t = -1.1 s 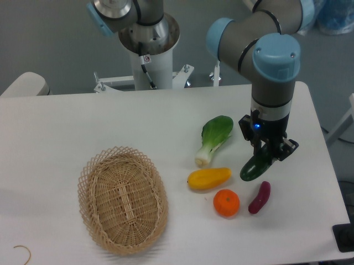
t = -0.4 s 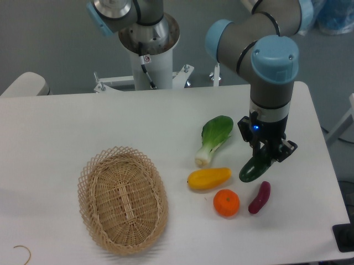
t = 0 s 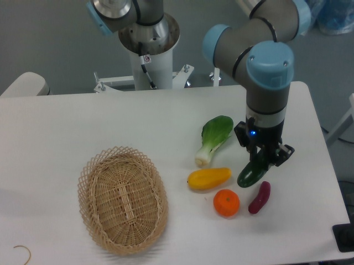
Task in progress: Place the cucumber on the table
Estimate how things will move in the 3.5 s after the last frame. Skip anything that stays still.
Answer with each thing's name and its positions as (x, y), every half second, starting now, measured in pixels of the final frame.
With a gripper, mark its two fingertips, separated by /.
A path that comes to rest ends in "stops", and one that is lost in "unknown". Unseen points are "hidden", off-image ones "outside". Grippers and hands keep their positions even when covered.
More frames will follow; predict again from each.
dark green cucumber: (253, 171) (249, 194) (265, 187) (278, 162) (274, 155) (264, 152) (258, 151) (258, 151)
gripper: (265, 165)/(256, 160) (259, 187)/(249, 183) (277, 182)/(269, 177) (295, 156)/(289, 150) (273, 153)/(268, 147) (267, 151)/(260, 144) (283, 157)/(259, 141) (289, 177)/(257, 164)

